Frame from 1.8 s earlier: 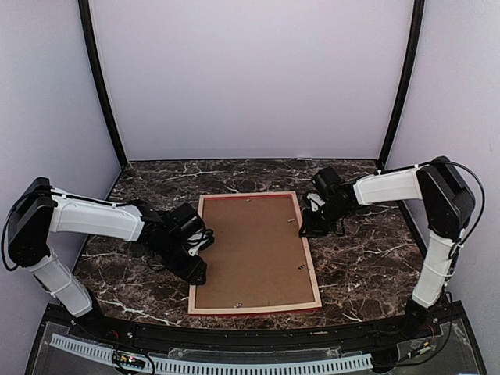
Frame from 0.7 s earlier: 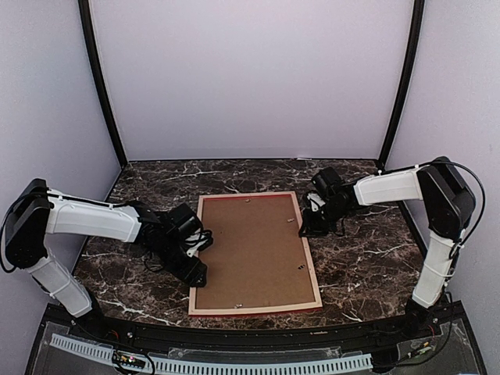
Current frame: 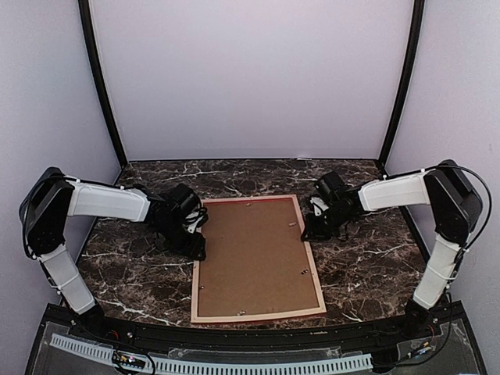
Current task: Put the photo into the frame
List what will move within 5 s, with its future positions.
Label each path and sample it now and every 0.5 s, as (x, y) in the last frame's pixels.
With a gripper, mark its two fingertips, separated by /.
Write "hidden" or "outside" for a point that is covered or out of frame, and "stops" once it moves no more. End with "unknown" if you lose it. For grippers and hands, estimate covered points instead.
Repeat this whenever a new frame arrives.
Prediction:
robot's right gripper: (302, 239)/(307, 239) (297, 237)/(311, 238) (295, 229)/(311, 230) (292, 226)/(308, 228) (294, 228)/(309, 229) (296, 232)/(310, 230) stops

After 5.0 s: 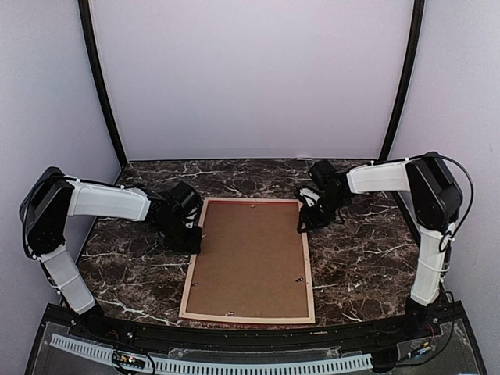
robot's left gripper: (194, 251)/(199, 251) (194, 251)/(199, 251) (194, 251)/(199, 251) (194, 251)/(199, 251) (194, 251)/(199, 251) (193, 251)/(199, 251) (193, 251)/(199, 251) (193, 251)/(199, 251) (193, 251)/(199, 251) (194, 252)/(199, 252) (188, 247)/(208, 248)
robot's right gripper: (299, 231)/(306, 229) (296, 229)/(310, 227) (299, 258)/(318, 255) (295, 274)/(315, 271) (296, 278)/(313, 274) (297, 281)/(311, 276) (299, 281)/(311, 276) (301, 280)/(312, 276) (302, 280)/(312, 276) (304, 274)/(316, 270) (307, 258)/(313, 256)

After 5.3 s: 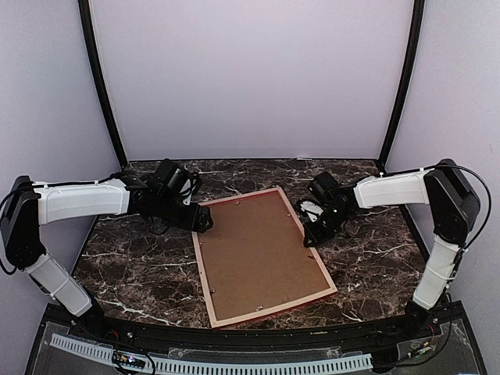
robot's left gripper: (188, 221)/(212, 225) (194, 205)/(214, 214) (190, 210)/(205, 217) (192, 214)/(197, 216) (179, 244)/(184, 244) (169, 267)/(188, 266) (173, 243)/(195, 244) (180, 238)/(201, 240) (185, 240)/(199, 242) (187, 242)/(198, 244) (188, 243)/(196, 245)
robot's right gripper: (306, 245)/(311, 242) (294, 235)/(302, 228) (298, 231)/(310, 222) (311, 238)/(329, 234) (324, 249)/(346, 250) (327, 248)/(345, 247) (328, 242)/(338, 241) (327, 242)/(334, 241) stops

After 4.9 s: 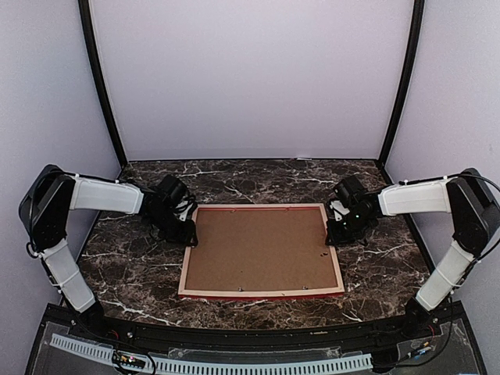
robot's left gripper: (187, 243)/(196, 245) (188, 244)/(195, 245) (188, 243)/(195, 244) (186, 246)/(197, 248) (186, 245)/(192, 246) (179, 244)/(196, 247) (181, 251)/(193, 252) (187, 255)/(195, 255) stops
robot's right gripper: (327, 242)/(333, 242) (327, 242)/(333, 242) (327, 242)/(333, 242) (327, 242)/(333, 242) (327, 242)/(332, 242) (327, 243)/(332, 242) (326, 244)/(335, 243) (322, 248)/(338, 248) (322, 254)/(338, 254) stops

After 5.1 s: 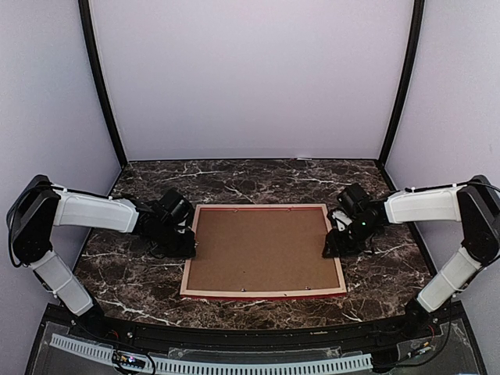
red picture frame: (262, 248) (262, 248) (261, 248) (261, 248) (260, 248) (260, 248) (260, 248) (261, 248) (259, 247) (253, 238) (249, 232)
robot's left gripper: (188, 254)/(195, 254) (188, 254)/(195, 254) (187, 254)/(194, 254) (187, 254)/(194, 254) (186, 254)/(193, 254) (185, 253)/(193, 253) (186, 254)/(195, 254) (186, 254)/(195, 253) (179, 239)/(201, 240) (204, 235)/(228, 247) (240, 255)/(258, 284)
robot's right gripper: (323, 255)/(336, 254) (326, 255)/(336, 254) (325, 256)/(335, 255) (326, 256)/(335, 255) (327, 256)/(334, 255) (320, 255)/(334, 253) (323, 258)/(339, 258) (331, 269)/(343, 269) (333, 266)/(339, 266) (327, 253)/(332, 253) (323, 237)/(328, 237)

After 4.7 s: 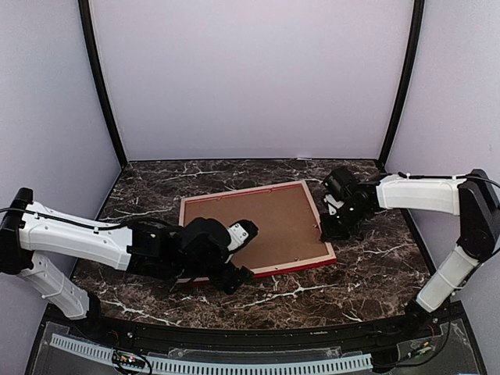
red picture frame: (250, 230) (248, 234) (248, 237) (245, 234) (240, 227) (234, 212) (223, 190) (226, 193) (234, 206) (239, 215) (239, 227)
robot's left gripper: (230, 249)/(251, 273) (237, 256)/(251, 288) (232, 257)/(241, 281) (229, 261)/(234, 275) (231, 242)/(234, 253) (230, 213)/(233, 222) (207, 168)/(212, 175) (205, 150)/(211, 150) (199, 180)/(203, 176) (199, 203)/(205, 190) (195, 230)/(206, 213)
robot's right gripper: (323, 238)/(327, 238) (323, 239)/(328, 239) (324, 243)/(329, 243) (320, 236)/(329, 237) (318, 188)/(329, 189) (334, 150)/(346, 152) (337, 149)/(350, 150) (337, 150)/(351, 151) (335, 161)/(348, 162) (326, 175)/(339, 175) (322, 178)/(335, 179)

